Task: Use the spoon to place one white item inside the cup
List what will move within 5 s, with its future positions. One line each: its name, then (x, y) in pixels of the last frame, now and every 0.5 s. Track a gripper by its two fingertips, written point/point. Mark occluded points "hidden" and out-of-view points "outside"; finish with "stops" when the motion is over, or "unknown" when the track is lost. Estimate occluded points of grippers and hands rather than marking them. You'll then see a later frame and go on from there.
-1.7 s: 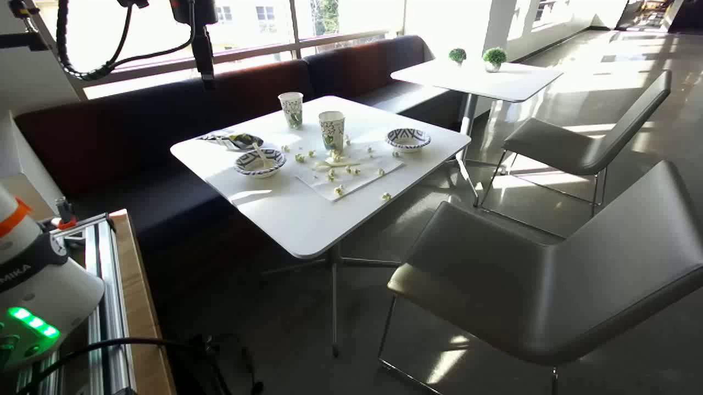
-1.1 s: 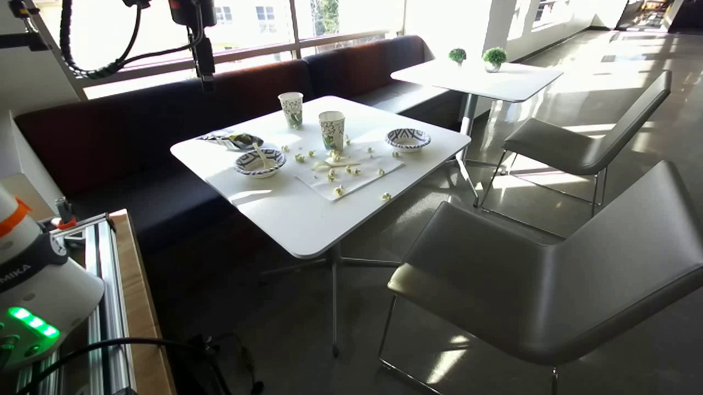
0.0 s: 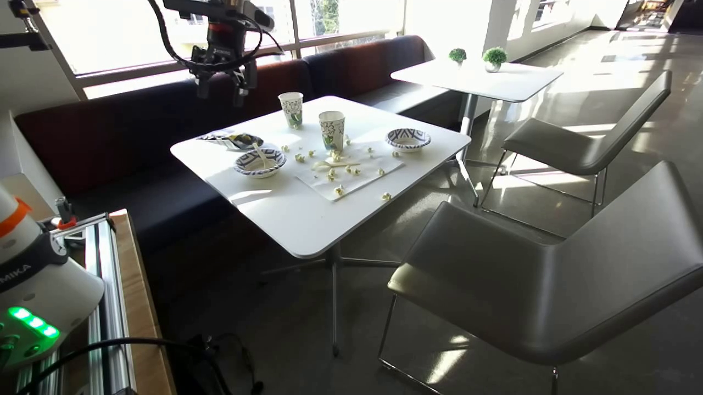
gripper: (238, 107)/(205, 99) (246, 109)/(212, 103) (256, 110)/(219, 108) (260, 112)/(224, 117) (261, 112)/(225, 117) (273, 105)/(240, 114) (262, 121)/(231, 128) (257, 130)/(226, 135) (261, 141)/(239, 145) (265, 150)/(244, 153) (267, 151)/(249, 155)

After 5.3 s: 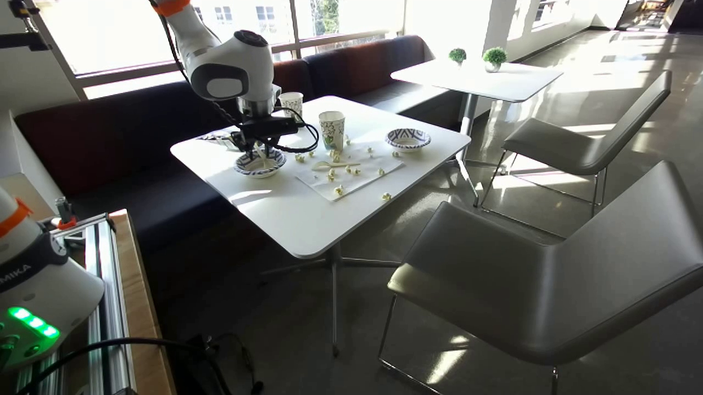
cream plastic spoon: (263, 157) (265, 146) (266, 136) (266, 126) (266, 119) (271, 126) (276, 132) (279, 136) stops
gripper: (267, 155)/(252, 158) (265, 153)/(261, 154) (267, 109)/(263, 110) (265, 110)/(261, 110) (266, 111)/(262, 111) (272, 116)/(268, 116) (276, 120)/(272, 121) (277, 124)/(274, 124) (278, 127)/(274, 127) stops

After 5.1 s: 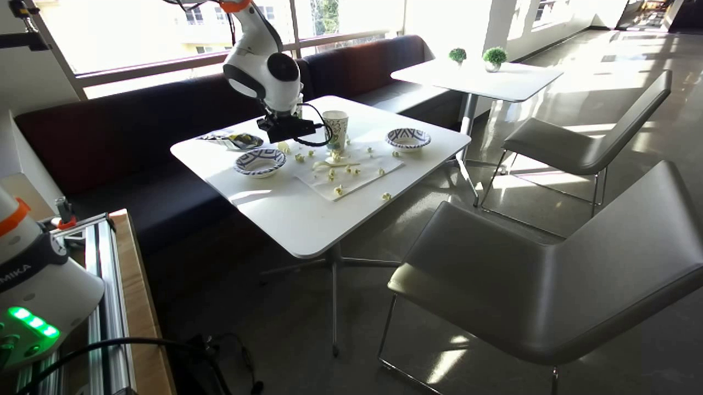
cream plastic spoon: (281, 140) (280, 141) (280, 142) (280, 144) (285, 148) (290, 152) (286, 148) (284, 138) (283, 133) (288, 144) (296, 148)
white popcorn piece: (287, 151) (288, 154) (289, 155) (291, 156) (292, 157) (293, 159) (290, 156) (291, 156) (292, 156) (296, 157) (305, 159)
gripper: (279, 132)/(275, 133) (279, 136)/(276, 136) (279, 138)/(275, 139) (281, 142)/(277, 143) (284, 145)/(280, 146) (288, 146)/(284, 146) (286, 143)/(282, 143) (279, 122)/(275, 123) (282, 125)/(278, 125) (283, 137)/(280, 138) (293, 141)/(290, 142)

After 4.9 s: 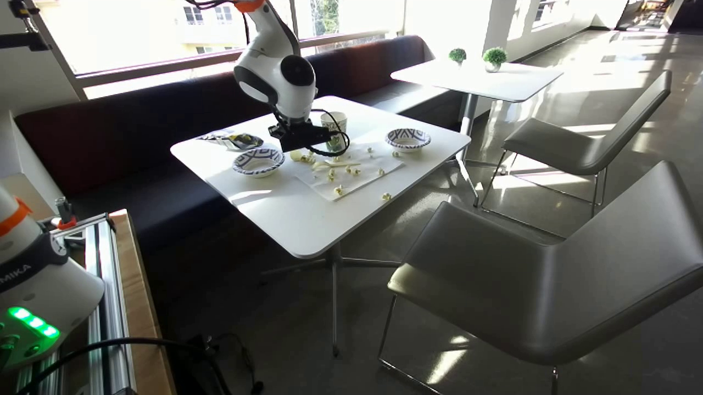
cream plastic spoon: (294, 148) (302, 149) (306, 150) (310, 151) stops
white popcorn piece: (303, 159) (310, 159) (314, 160) (317, 161) (322, 159) stops
white popcorn piece: (310, 160) (317, 160) (321, 160) (324, 160) (330, 158) (334, 158) stops
gripper: (291, 140)/(288, 141) (296, 140)/(292, 141) (299, 140)/(295, 141) (302, 141)/(299, 143) (308, 143)/(304, 145) stops

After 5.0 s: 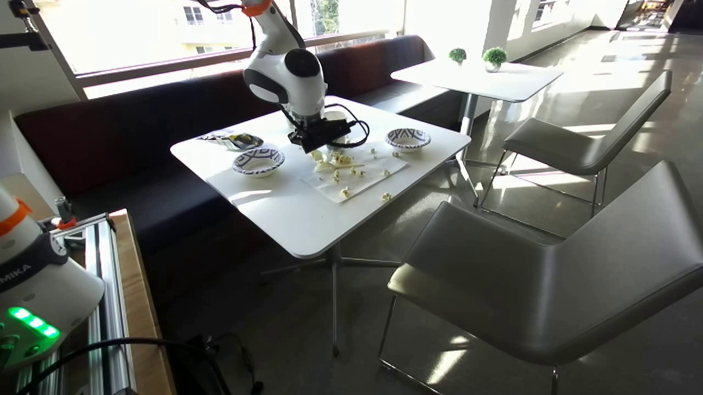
cream plastic spoon: (314, 149) (316, 152) (315, 156) (312, 156) (308, 154) (306, 153) (301, 151) (298, 137) (303, 115) (312, 101) (321, 97)
white popcorn piece: (326, 159) (325, 160) (319, 164) (314, 165) (312, 165) (311, 165) (307, 161) (306, 144) (310, 121) (318, 107) (327, 104)
gripper: (312, 144)/(309, 146) (314, 142)/(311, 143) (314, 143)/(310, 143) (311, 144)/(307, 144) (306, 145)/(302, 146) (304, 147)/(300, 148) (298, 147)/(294, 148) (296, 135)/(292, 137) (299, 111)/(295, 113) (308, 97)/(304, 98) (316, 91)/(313, 93)

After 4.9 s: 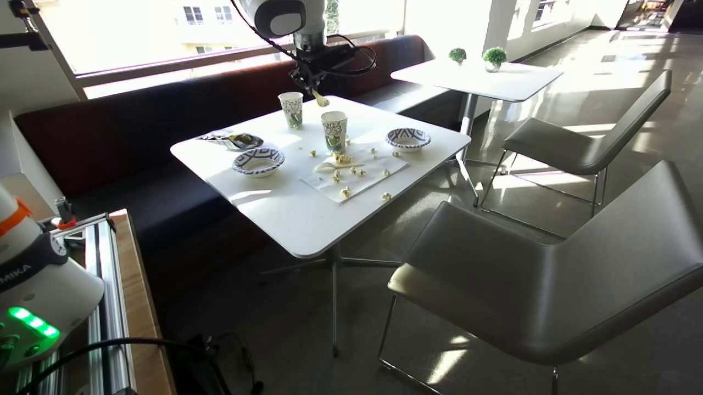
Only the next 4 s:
cream plastic spoon: (319, 97) (328, 99) (328, 98) (326, 98) (300, 113) (291, 134) (296, 153) (296, 161) (296, 168)
gripper: (314, 92)/(311, 94) (325, 92)/(322, 93) (326, 87)/(322, 88) (322, 85)/(318, 86) (293, 100)/(289, 101) (290, 134)/(286, 135) (296, 155)/(292, 156) (301, 152)/(283, 154) (305, 115)/(273, 116)

